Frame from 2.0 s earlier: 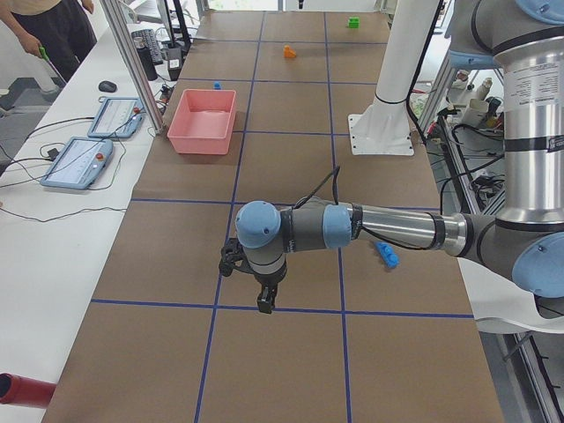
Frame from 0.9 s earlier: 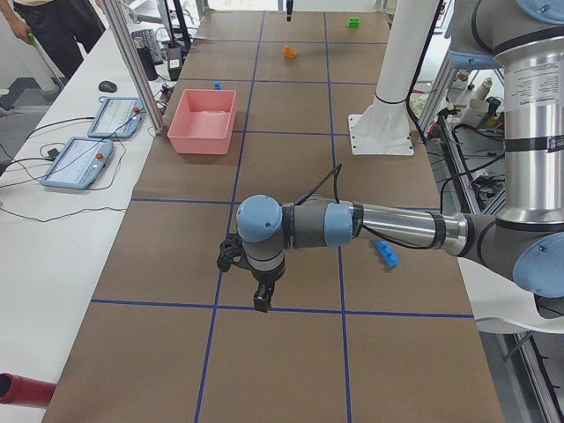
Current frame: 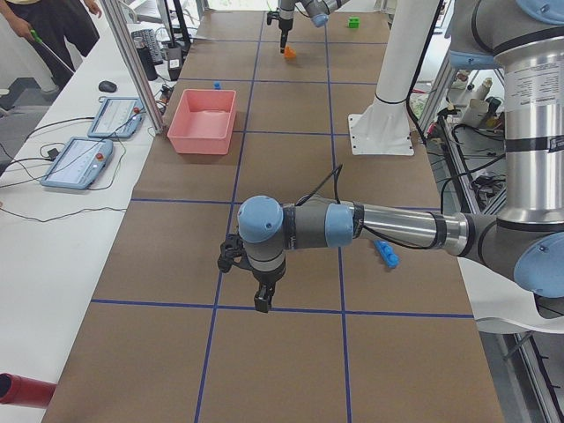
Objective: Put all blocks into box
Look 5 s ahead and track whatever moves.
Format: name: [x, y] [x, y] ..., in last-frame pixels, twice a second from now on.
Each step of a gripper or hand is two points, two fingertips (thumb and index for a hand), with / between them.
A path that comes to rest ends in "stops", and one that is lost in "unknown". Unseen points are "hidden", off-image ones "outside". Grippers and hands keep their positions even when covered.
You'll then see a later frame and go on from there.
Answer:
orange block: [289, 52] [289, 52] [287, 52] [275, 57] [248, 68] [222, 79] [213, 96] [216, 118] stops
hand on the left: [34, 32]/[33, 40] [17, 41]/[15, 50] [31, 43]/[30, 51] [43, 42]/[41, 49] [51, 36]/[49, 43] [59, 30]/[57, 36] [61, 28]/[59, 34] [59, 28]/[57, 34] [52, 31]/[48, 40] [48, 36]/[43, 47] [63, 50]/[59, 61]
hand on the right: [93, 11]/[100, 17] [70, 18]/[76, 25] outside outside outside outside outside [97, 8]/[102, 12] [92, 15]/[98, 18] [87, 22]/[94, 24] [86, 24]/[93, 27]
robot's left gripper: [267, 306]/[277, 274] [267, 306]/[277, 274] [268, 306]/[278, 274] [267, 306]/[277, 274] [267, 305]/[277, 273] [266, 304]/[277, 273] [264, 302]/[275, 271] [244, 287]/[259, 258] [246, 255]/[260, 227] [260, 232]/[274, 210] [272, 235]/[288, 218]
robot's right gripper: [284, 53]/[285, 45] [288, 54]/[289, 46] [289, 54]/[289, 51] [277, 52]/[278, 50] [248, 54]/[249, 52] [216, 71]/[219, 69] [206, 99]/[209, 96] [205, 107]/[212, 99] [203, 84]/[209, 73] [217, 58]/[219, 49] [225, 52]/[226, 43]

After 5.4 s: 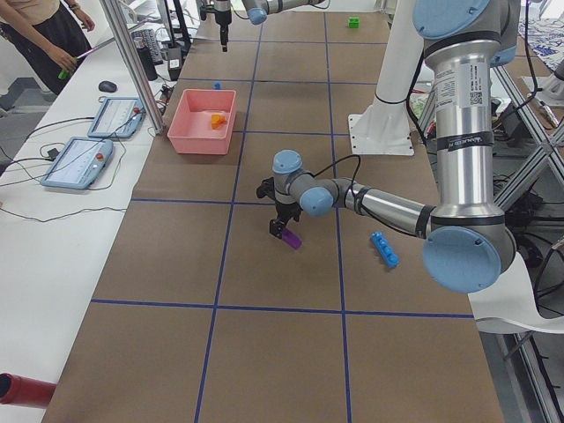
purple block: [288, 236] [287, 229] [286, 222] [274, 198] [248, 149] [230, 145] [211, 141] [201, 139] stops
hand on the left: [76, 62]/[72, 72] [89, 73]/[90, 77] [102, 84]/[107, 83] [110, 89]/[118, 85] stops
hand on the right: [86, 26]/[92, 30] [93, 30]/[100, 32] [101, 34]/[109, 35] [106, 36]/[114, 36] [106, 36]/[114, 36] [106, 36]/[114, 36] [106, 36]/[114, 36] [106, 36]/[114, 36] [106, 36]/[114, 36] [106, 35]/[114, 35] [106, 31]/[114, 31]
robot's left gripper: [279, 237]/[295, 222] [276, 238]/[291, 224] [280, 233]/[286, 228] [271, 201]/[275, 195] [242, 149]/[245, 143] [211, 116]/[212, 110] [199, 121]/[198, 115] [200, 119]/[202, 103] [207, 134]/[211, 116] [209, 135]/[212, 116] [210, 138]/[214, 120]
robot's right gripper: [227, 53]/[228, 43] [227, 53]/[229, 44] [228, 54]/[229, 44] [227, 57]/[228, 47] [226, 64]/[226, 54] [224, 68]/[223, 58] [225, 72]/[225, 62] [226, 80]/[225, 70] [221, 90]/[220, 80] [222, 94]/[222, 87] [211, 81]/[212, 78]

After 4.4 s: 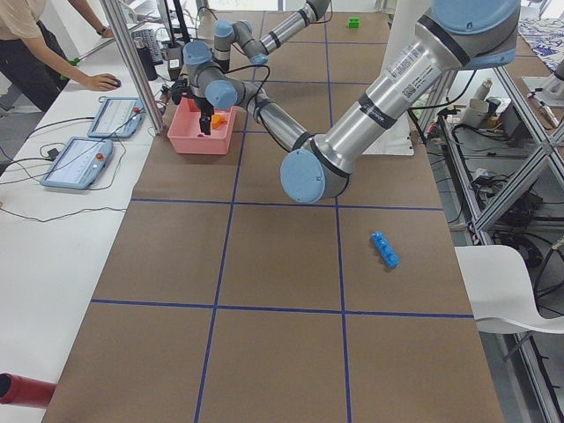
small blue block: hidden hidden [193, 71] [198, 92] [207, 109] [217, 126] [221, 133] stops
hand on the right: [106, 36]/[114, 36] [106, 32]/[114, 31] [106, 27]/[114, 26] [137, 33]/[146, 31] [139, 29]/[149, 27] [137, 24]/[147, 21] [124, 27]/[133, 24] [106, 34]/[113, 34] [106, 34]/[113, 34] [111, 30]/[119, 30] [119, 25]/[127, 24]
robot's left gripper: [208, 135]/[212, 116] [210, 137]/[213, 119] [222, 157]/[227, 138] [246, 181]/[252, 161] [249, 182]/[255, 162] [253, 187]/[259, 166] [273, 207]/[281, 186] [301, 226]/[312, 207] [333, 243]/[347, 226] [354, 247]/[371, 233] [369, 248]/[387, 235]
robot's right gripper: [222, 95]/[222, 87] [214, 83]/[214, 80] [196, 75]/[198, 72] [198, 95]/[201, 92] [212, 124]/[215, 120] [212, 126]/[219, 116] [209, 100]/[216, 88] [233, 71]/[235, 60] [261, 38]/[260, 28] [284, 20]/[281, 9] [289, 16]/[286, 5]

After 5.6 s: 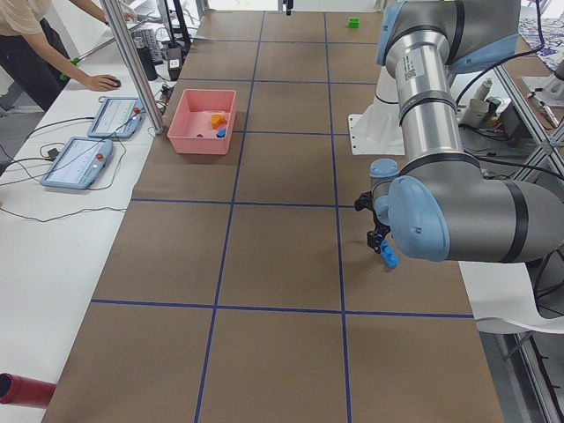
long blue block: [384, 249] [385, 249] [381, 242] [365, 218] [350, 193] [316, 151] [277, 109] [244, 91] [225, 93] [209, 96] [212, 109]
hand on the right: [129, 19]/[137, 18] [137, 28]/[146, 26] [139, 34]/[148, 32] [124, 34]/[133, 33] [110, 34]/[117, 33] stops
robot's left gripper: [377, 252]/[394, 240] [378, 256]/[394, 244] [380, 257]/[392, 248] [380, 246]/[386, 242] [358, 208]/[362, 202] [319, 154]/[320, 147] [280, 114]/[281, 107] [247, 95]/[247, 89] [223, 95]/[222, 89] [213, 100]/[213, 95] [215, 99]/[215, 86]
robot's right gripper: [290, 16]/[287, 6] [291, 17]/[288, 7] [291, 18]/[288, 8] [291, 18]/[288, 8] [290, 16]/[288, 6] [289, 12]/[286, 2] [293, 8]/outside [302, 6]/outside [310, 7]/outside [317, 11]/[314, 3] [330, 11]/[327, 4]

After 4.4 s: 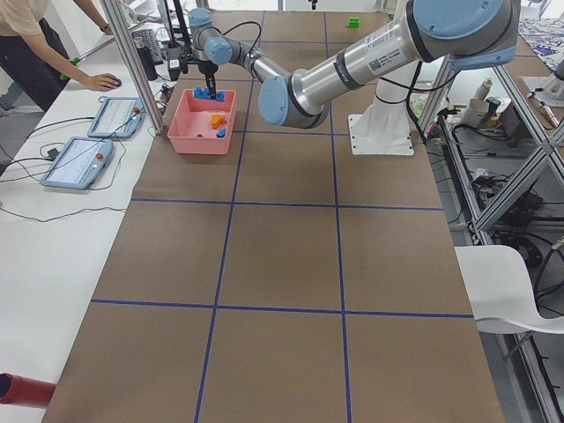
long blue block: [209, 94] [211, 107] [214, 120] [216, 130] [216, 130] [216, 130] [216, 130] hidden hidden [216, 130] [216, 130]
green block: [353, 22] [353, 22] [353, 22] [353, 22] [348, 22] [344, 21] [332, 19] [300, 12] [269, 5] [247, 13] [230, 30]
robot's left gripper: [214, 100]/[213, 94] [214, 100]/[213, 88] [223, 102]/[227, 89] [231, 139]/[240, 125] [234, 142]/[245, 128] [235, 140]/[246, 126] [238, 145]/[248, 131] [230, 169]/[241, 154] [216, 217]/[231, 199] [222, 261]/[237, 238] [235, 286]/[249, 258]
robot's right gripper: [316, 10]/[312, 3] [328, 11]/[326, 4] [343, 14]/[340, 7] [355, 21]/[352, 14] [359, 24]/[356, 18] [353, 24]/[353, 21] [336, 21]/[335, 19] [302, 11]/[301, 8] [270, 2]/outside [248, 14]/[248, 11] [234, 33]/[234, 29]

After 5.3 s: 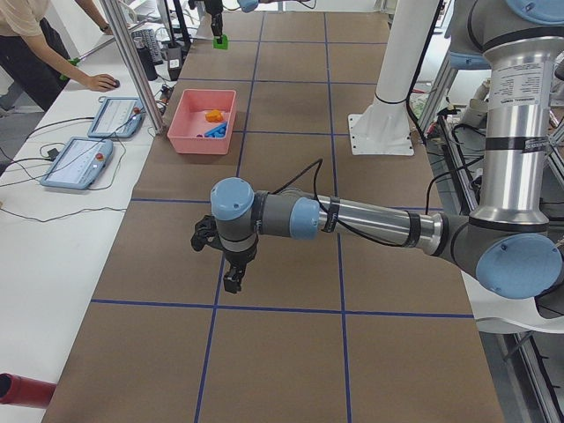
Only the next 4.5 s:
green block: [220, 42] [204, 71] [207, 98] [209, 111] [209, 118] [209, 125] stops
robot's right gripper: [222, 45]/[223, 42] [205, 72]/[206, 69] [207, 97]/[207, 93] [207, 103]/[209, 91] [201, 85]/[204, 74] [218, 51]/[218, 41] [247, 19]/[246, 10] [275, 8]/[272, 0] [289, 8]/[287, 0] [289, 8]/outside

